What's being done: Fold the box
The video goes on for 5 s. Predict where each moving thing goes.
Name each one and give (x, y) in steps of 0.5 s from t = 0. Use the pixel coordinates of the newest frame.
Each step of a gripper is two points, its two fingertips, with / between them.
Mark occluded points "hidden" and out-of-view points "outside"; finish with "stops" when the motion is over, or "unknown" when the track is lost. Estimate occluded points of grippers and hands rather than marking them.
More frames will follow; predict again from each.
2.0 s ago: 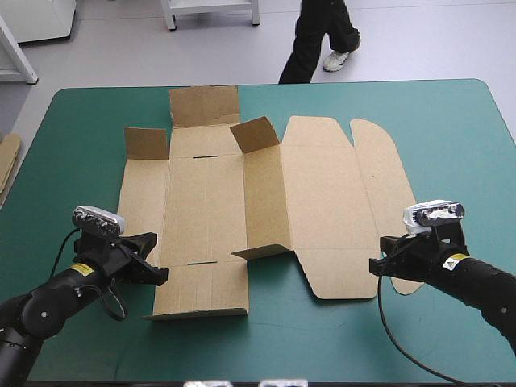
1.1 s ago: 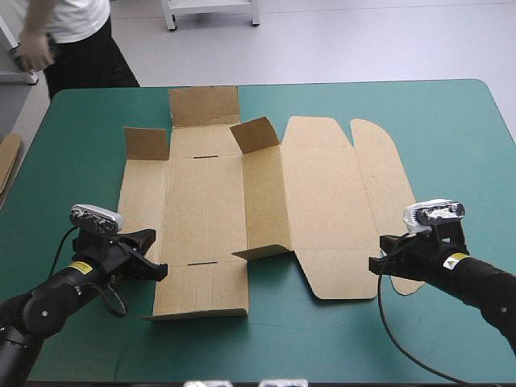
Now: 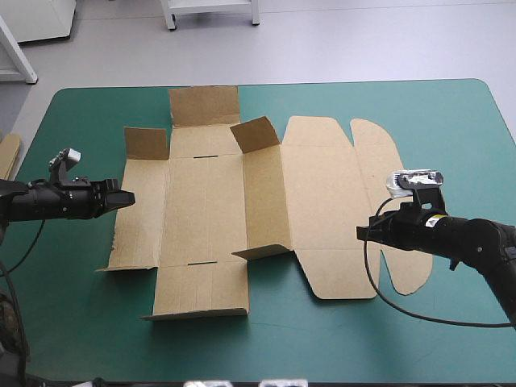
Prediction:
brown cardboard box: (260, 202) (260, 202) (260, 202) (260, 202) (260, 202) (262, 202) (263, 201) (263, 199) (263, 198) (259, 219) (256, 240)
left gripper: (133, 196)/(134, 200) (117, 198)/(113, 206) (102, 201)/(92, 211) (115, 212)/(102, 224) (127, 215)/(113, 225) (141, 214)/(132, 221) (154, 209)/(150, 212) (157, 184)/(153, 187) (160, 159)/(157, 161) (169, 158)/(166, 158) (177, 157)/(176, 155)
right gripper: (370, 223)/(372, 218) (370, 224)/(371, 219) (369, 225)/(371, 220) (369, 225)/(371, 220) (369, 225)/(371, 220) (369, 224)/(371, 219) (369, 223)/(371, 218) (368, 227)/(369, 222) (366, 231)/(368, 226) stops

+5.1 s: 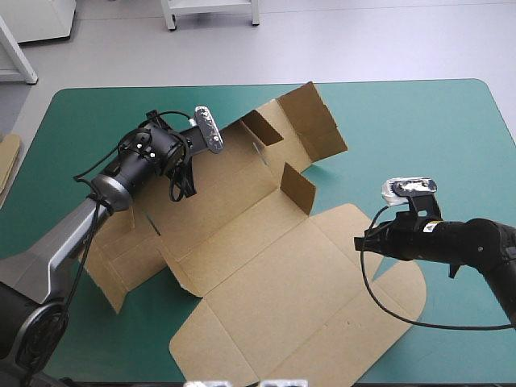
brown cardboard box: (255, 244) (257, 252) (245, 255) (237, 257) (247, 250) (250, 242) stops
left gripper: (179, 157)/(177, 155) (201, 155)/(200, 153) (200, 161)/(198, 158) (205, 158)/(205, 154) (214, 153)/(214, 150) stops
right gripper: (365, 235)/(367, 230) (364, 234)/(366, 229) (364, 233)/(365, 229) (362, 233)/(364, 228) (360, 232)/(362, 227) (356, 231)/(358, 226) (343, 188)/(345, 184) (328, 117)/(329, 113) (320, 95)/(321, 91) (317, 103)/(318, 99) (319, 112)/(320, 108)

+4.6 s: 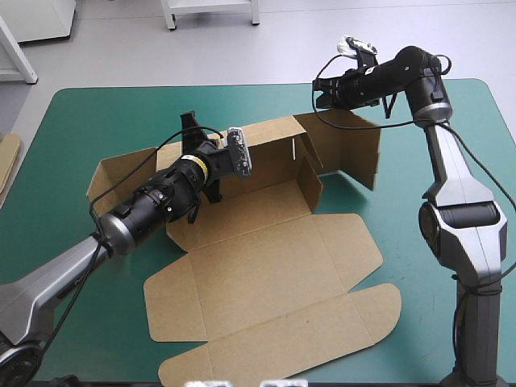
right gripper: (317, 105)/(318, 101) (319, 113)/(320, 109) (322, 122)/(323, 118) (321, 138)/(322, 134) (320, 157)/(321, 153) (318, 169)/(318, 165) (315, 171)/(315, 167) (313, 172)/(313, 168) (307, 174)/(307, 170) (293, 184)/(291, 179) (283, 179)/(297, 180)

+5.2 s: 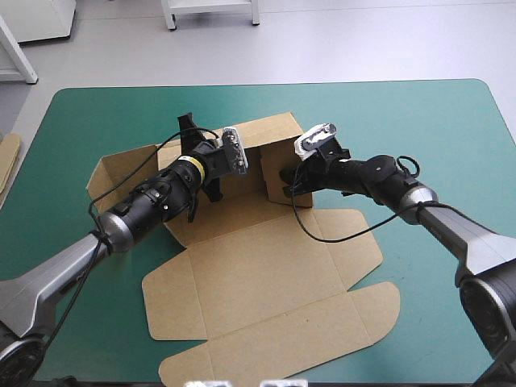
brown cardboard box: (247, 248) (246, 249) (245, 250) (247, 251) (252, 255) (262, 260) (267, 263) (252, 258) (251, 256) (256, 255) (272, 251)
left gripper: (216, 151)/(215, 148) (219, 158)/(216, 147) (223, 164)/(216, 146) (226, 173)/(216, 147) (230, 183)/(216, 153) (233, 196)/(219, 166) (246, 210)/(230, 180) (259, 215)/(241, 185) (188, 178)/(175, 160) (102, 139)/(97, 133) (79, 137)/(76, 133)
right gripper: (281, 174)/(304, 177) (286, 171)/(303, 173) (292, 169)/(301, 169) (296, 167)/(301, 167) (295, 168)/(300, 168) (291, 168)/(296, 168) (289, 168)/(294, 168) (284, 165)/(289, 165) (295, 167)/(300, 167) (312, 169)/(316, 170) (338, 167)/(343, 169)

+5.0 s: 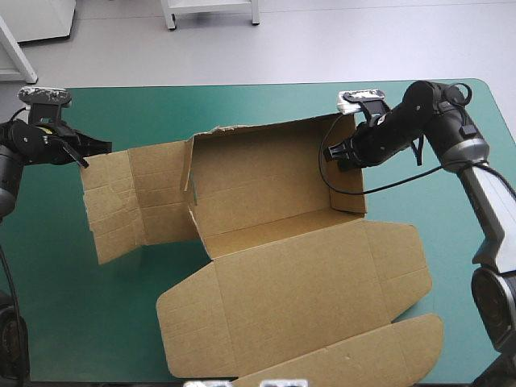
brown cardboard box: (272, 251) (272, 251) (272, 251) (277, 247) (281, 243) (285, 240) (285, 240) (285, 240) (285, 242) (282, 231) (278, 206)
left gripper: (79, 137)/(77, 133) (58, 127)/(56, 124) (57, 129)/(56, 126) (58, 129)/(57, 125) (59, 128)/(57, 125) (60, 129)/(58, 126) (60, 130)/(58, 127) (64, 133)/(62, 130) (64, 133)/(62, 130) (81, 133)/(80, 131) (117, 132)/(117, 133)
right gripper: (338, 167)/(343, 168) (338, 168)/(342, 170) (334, 172)/(338, 173) (331, 165)/(335, 167) (328, 159)/(332, 161) (326, 144)/(330, 146) (324, 146)/(328, 147) (324, 159)/(329, 160) (328, 163)/(334, 162) (336, 152)/(342, 152) (347, 127)/(353, 127)

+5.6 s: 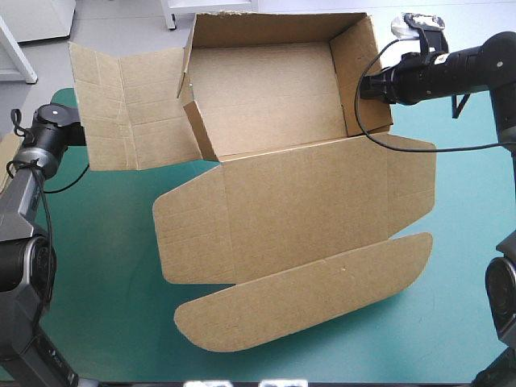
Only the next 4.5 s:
brown cardboard box: (272, 173) (285, 180) (292, 198) (290, 206) (294, 206) (291, 213) (285, 216) (276, 220) (265, 228) (256, 235)
left gripper: (164, 131)/(164, 135) (169, 129)/(169, 134) (182, 124)/(182, 128) (189, 122)/(185, 129) (196, 115)/(185, 127) (218, 127)/(201, 139) (217, 152)/(193, 157) (211, 162)/(184, 165) (200, 163)/(184, 165) (189, 164)/(184, 165)
right gripper: (362, 94)/(368, 95) (362, 105)/(367, 107) (344, 122)/(350, 123) (335, 130)/(341, 131) (337, 131)/(343, 132) (333, 137)/(339, 137) (325, 139)/(331, 139) (317, 144)/(322, 144) (316, 155)/(322, 155) (315, 165)/(321, 164)

